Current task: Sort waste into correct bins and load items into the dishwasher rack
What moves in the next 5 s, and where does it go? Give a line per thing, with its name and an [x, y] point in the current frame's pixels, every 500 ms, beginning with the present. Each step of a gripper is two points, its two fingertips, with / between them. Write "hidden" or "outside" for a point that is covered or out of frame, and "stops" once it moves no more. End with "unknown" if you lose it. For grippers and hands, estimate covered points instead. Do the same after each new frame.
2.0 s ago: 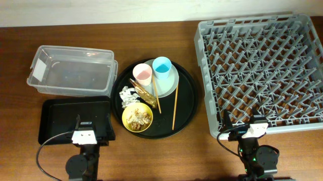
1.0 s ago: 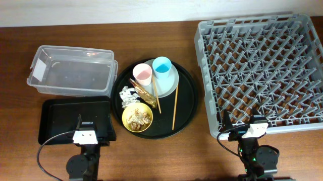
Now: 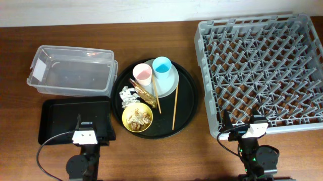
crumpled white napkin: [129, 97] [129, 97] [129, 97] [129, 97] hidden hidden hidden [115, 89] [89, 72] [90, 80] [89, 78]
robot's left gripper: [80, 115]/[108, 114] [96, 109]/[124, 120] [114, 92]/[114, 92] [116, 100]/[132, 94] [122, 100]/[134, 95] [126, 99]/[131, 97] [128, 102]/[128, 102] [115, 78]/[115, 78] [80, 61]/[80, 61] [78, 69]/[92, 60] [147, 98]/[159, 97]

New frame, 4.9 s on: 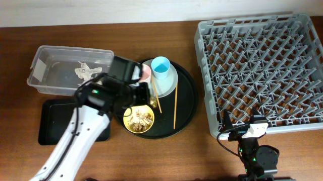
gold foil wrapper: [144, 94] [144, 94] [144, 94] [144, 94] [144, 96] [142, 96] [112, 76] [99, 73] stops
robot's left gripper: [146, 95]/[151, 94] [140, 93]/[150, 91] [137, 97]/[147, 93] [146, 99]/[156, 96] [145, 100]/[153, 97] [148, 100]/[148, 100] [122, 77]/[122, 77] [87, 80]/[98, 69] [101, 106]/[101, 106] [97, 134]/[97, 134] [73, 152]/[73, 152]

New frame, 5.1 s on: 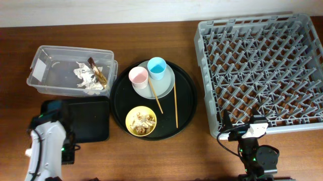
yellow bowl: [141, 121] [141, 121] [141, 121] [141, 121] [141, 121] [141, 121] [141, 121] [139, 120] [139, 117] [113, 114] [79, 111]
rice and food scraps: [142, 124] [142, 124] [142, 124] [142, 124] [142, 124] [142, 124] [142, 124] [140, 122] [139, 120] [111, 118] [77, 116]
robot's left gripper: [66, 160]/[66, 160] [69, 148]/[69, 148] [80, 148]/[80, 148] [123, 122]/[127, 120] [166, 124]/[170, 125] [157, 121]/[164, 123] [156, 123]/[159, 124] [153, 123]/[153, 123] [152, 113]/[152, 113] [145, 107]/[145, 107] [81, 102]/[81, 102]

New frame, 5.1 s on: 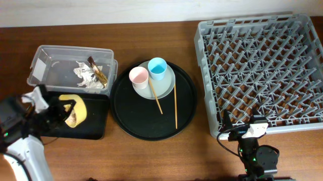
yellow bowl: [73, 110] [72, 105] [78, 105] [85, 100] [121, 100] [140, 116] stops
rice and food scraps: [70, 116] [71, 125] [77, 123] [76, 121] stops
robot's left gripper: [75, 101]/[75, 101] [68, 100]/[68, 100] [69, 100]/[69, 100] [64, 100]/[64, 100] [141, 96]/[141, 96] [150, 117]/[150, 117] [154, 114]/[154, 114] [153, 114]/[154, 114] [121, 73]/[145, 67] [69, 76]/[95, 60] [69, 76]/[95, 60]
robot's right gripper: [225, 110]/[251, 108] [225, 110]/[251, 108] [225, 110]/[251, 108] [225, 110]/[251, 108] [225, 110]/[251, 108] [226, 110]/[251, 108] [226, 110]/[251, 108] [219, 113]/[243, 107] [229, 104]/[257, 97] [178, 105]/[181, 104] [215, 96]/[223, 95]

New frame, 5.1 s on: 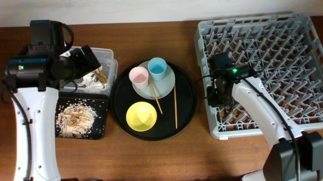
grey dishwasher rack: [262, 75] [262, 75] [262, 76] [261, 82] [260, 90] [259, 93] stops
robot's right gripper: [215, 103]/[223, 102] [211, 110]/[219, 110] [214, 116]/[215, 116] [213, 122]/[213, 122] [204, 131]/[204, 131] [206, 134]/[207, 134] [201, 128]/[208, 128] [170, 102]/[183, 100] [156, 106]/[164, 103] [154, 108]/[163, 105] [158, 106]/[166, 103]

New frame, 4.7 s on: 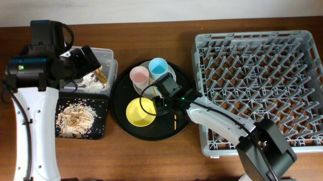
yellow bowl: [141, 112] [140, 112] [139, 113] [139, 113] [139, 113] [139, 113] [139, 113] [139, 113] [139, 113] [138, 112] [134, 111]
wooden chopstick: [156, 95] [156, 95] [156, 95] [157, 95] [163, 93] [178, 91] [209, 77] [210, 71] [207, 73] [206, 78] [202, 78]
robot's right gripper: [155, 105]/[165, 101] [156, 108]/[164, 105] [157, 107]/[165, 104] [161, 109]/[163, 108] [170, 113]/[170, 113] [187, 117]/[187, 117] [221, 98]/[221, 98] [214, 97]/[214, 97] [210, 99]/[211, 99] [200, 100]/[221, 100] [197, 106]/[197, 106]

